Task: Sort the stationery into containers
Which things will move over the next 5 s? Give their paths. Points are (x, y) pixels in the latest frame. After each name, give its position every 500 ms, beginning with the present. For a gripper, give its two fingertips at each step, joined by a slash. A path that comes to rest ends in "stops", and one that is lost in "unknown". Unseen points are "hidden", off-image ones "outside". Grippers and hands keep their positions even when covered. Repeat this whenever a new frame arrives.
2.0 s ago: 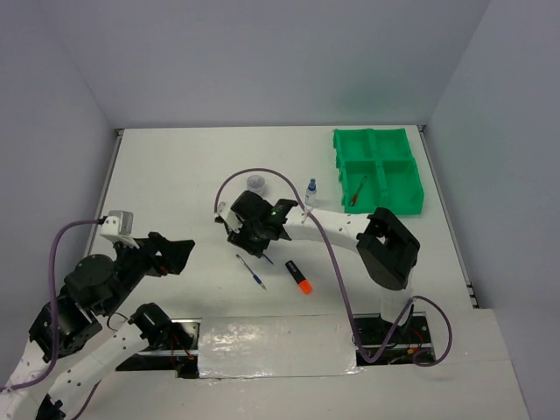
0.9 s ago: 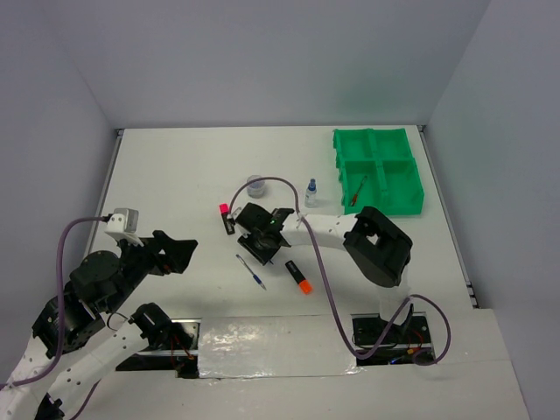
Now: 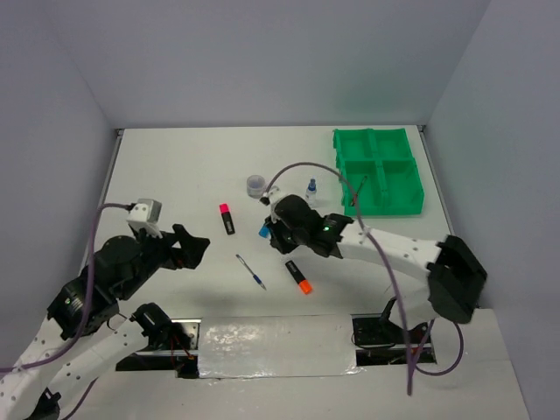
blue ballpoint pen: (251, 272) hidden hidden (249, 270) (254, 271) (253, 274) hidden (284, 252) (286, 247) (290, 252) (293, 258)
blue pen cap: hidden (350, 222) (358, 227) (367, 237) (372, 241) (374, 242) (370, 229) (350, 201) (308, 208) (295, 218) (298, 221)
robot's left gripper: (180, 235)/(208, 239) (229, 239)/(249, 263) (259, 261)/(259, 291) (252, 255)/(252, 281) (251, 262)/(251, 271) (249, 274)/(249, 274) (262, 277)/(262, 277) (282, 255)/(282, 255) (285, 248)/(285, 248) (289, 256)/(289, 256) (291, 262)/(291, 262)
robot's right gripper: (273, 243)/(275, 242) (330, 215)/(332, 214) (355, 223)/(356, 222) (366, 232)/(367, 231) (370, 237)/(372, 236) (372, 238)/(373, 237) (371, 228)/(373, 227) (354, 198)/(355, 199) (305, 203)/(306, 203) (295, 214)/(296, 214) (300, 216)/(300, 215)

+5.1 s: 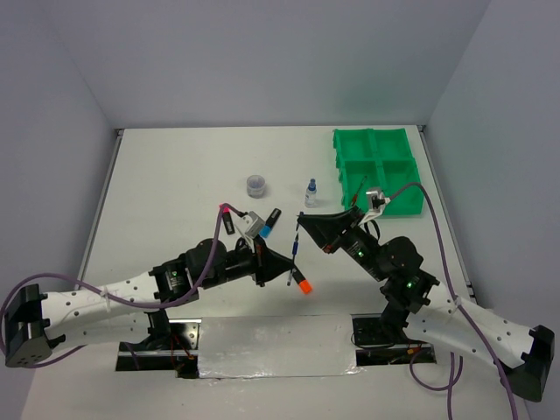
blue ballpoint pen: (293, 259) (293, 259) (293, 259) (292, 257) (292, 257) (292, 257) (292, 257) (293, 259) (302, 293) (309, 315) (319, 306)
blue pen cap: (298, 221) (298, 223) (298, 225) (298, 227) (297, 232) (296, 236) (295, 239) (294, 242) hidden (211, 274) (198, 270)
robot's left gripper: (292, 262)/(292, 262) (292, 262)/(292, 262) (292, 262)/(292, 262) (291, 260)/(291, 260) (292, 260)/(292, 260) (291, 259)/(291, 259) (291, 260)/(291, 260) (291, 261)/(291, 261) (293, 235)/(293, 235) (265, 214)/(265, 214) (175, 218)/(202, 202)
robot's right gripper: (299, 216)/(300, 215) (299, 217)/(300, 216) (297, 221)/(298, 220) (298, 222)/(299, 222) (296, 227)/(296, 227) (295, 233)/(296, 232) (294, 237)/(294, 236) (293, 240)/(293, 239) (288, 271)/(288, 271) (294, 264)/(294, 264) (292, 272)/(312, 263)

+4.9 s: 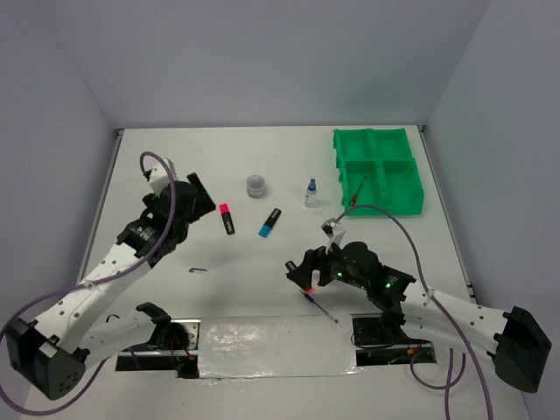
blue pen cap: (198, 270) (198, 270) (198, 270) (198, 270) (196, 271) (196, 271) hidden (223, 255) (233, 250) hidden hidden
robot's left gripper: (179, 208)/(207, 195) (180, 257)/(199, 233) (187, 282)/(199, 256) (191, 282)/(199, 264) (194, 277)/(197, 271) (195, 273)/(195, 273) (194, 245)/(194, 245) (217, 260)/(217, 260) (227, 253)/(237, 249) (219, 257)/(234, 252) (217, 260)/(234, 255)
robot's right gripper: (287, 274)/(306, 264) (299, 272)/(322, 263) (298, 276)/(321, 265) stops

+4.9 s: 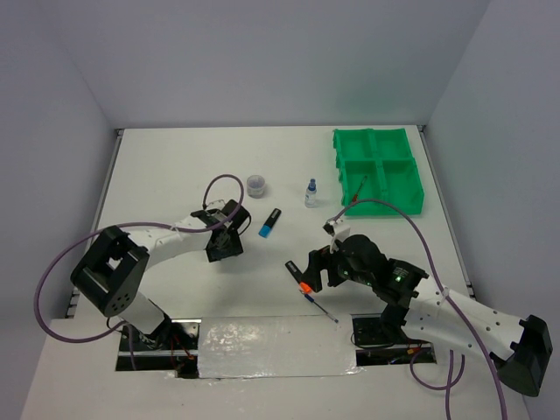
blue ballpoint pen: (319, 306) (319, 306) (319, 306) (319, 306) (319, 306) (319, 306) (319, 306) (318, 307) (308, 312) (272, 307) (238, 283)
blue pen cap: hidden hidden (234, 247) (233, 247) (230, 250) hidden hidden (185, 228) (186, 227) (204, 221) (221, 220)
robot's left gripper: (218, 258)/(235, 253) (219, 254)/(236, 247) (221, 251)/(234, 244) (223, 251)/(233, 246) (229, 249)/(229, 249) (206, 233)/(206, 233) (187, 226)/(187, 226) (185, 227)/(185, 227) (182, 228)/(182, 228) (211, 219)/(211, 219) (221, 218)/(221, 218)
robot's right gripper: (301, 277)/(322, 266) (301, 278)/(322, 266) (300, 278)/(321, 267) (300, 278)/(321, 267) (300, 279)/(320, 266) (304, 283)/(327, 274) (302, 307)/(321, 294) (309, 310)/(320, 302) (312, 307)/(312, 307) (257, 296)/(257, 296) (234, 282)/(234, 282)

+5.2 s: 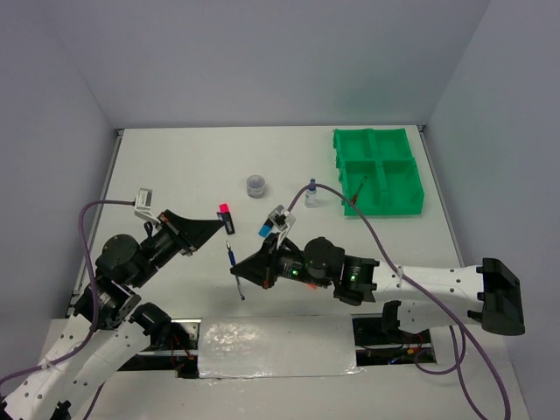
blue ballpoint pen: (235, 270) (234, 270) (234, 266) (235, 263) (235, 261) (234, 258) (235, 254) (236, 246) (235, 222) (234, 208) (234, 235)
blue pen cap: (221, 222) (222, 225) (223, 228) (224, 229) (224, 229) (225, 229) (227, 229) (226, 223) (229, 198) (230, 178) hidden
robot's left gripper: (221, 221)/(221, 221) (222, 225)/(222, 225) (222, 227)/(222, 227) (222, 228)/(222, 228) (223, 228)/(223, 228) (224, 227)/(224, 227) (226, 228)/(226, 228) (225, 229)/(225, 229) (225, 228)/(225, 228) (232, 248)/(232, 248) (197, 216)/(213, 235)
robot's right gripper: (232, 268)/(232, 268) (231, 265)/(231, 265) (230, 262)/(230, 262) (231, 260)/(231, 260) (232, 258)/(232, 258) (229, 252)/(229, 252) (231, 249)/(231, 249) (233, 247)/(233, 247) (235, 245)/(235, 245) (231, 203)/(231, 203) (236, 242)/(236, 242)

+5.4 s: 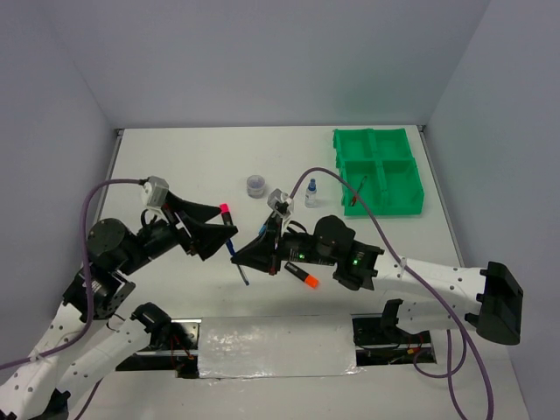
blue ballpoint pen: (235, 257) (234, 260) (234, 262) (234, 262) (235, 261) (236, 259) (237, 256) (298, 200) (351, 166) (355, 175) (359, 184)
blue pen cap: hidden hidden hidden hidden hidden hidden (228, 234) (297, 180) (354, 143) hidden hidden
robot's left gripper: (220, 209)/(235, 227) (224, 216)/(234, 240) (231, 227)/(234, 234) (233, 230)/(234, 234) (233, 228)/(234, 232) (234, 225)/(235, 228) (238, 222)/(239, 225) (191, 208)/(214, 215) (166, 234)/(196, 238) (176, 234)/(206, 240) (179, 234)/(208, 241)
robot's right gripper: (232, 257)/(232, 257) (231, 260)/(231, 260) (230, 262)/(230, 262) (230, 263)/(230, 263) (232, 260)/(232, 260) (233, 255)/(233, 255) (232, 253)/(232, 253) (262, 211)/(262, 211) (377, 157)/(377, 157) (370, 166)/(372, 167) (359, 173)/(369, 178)

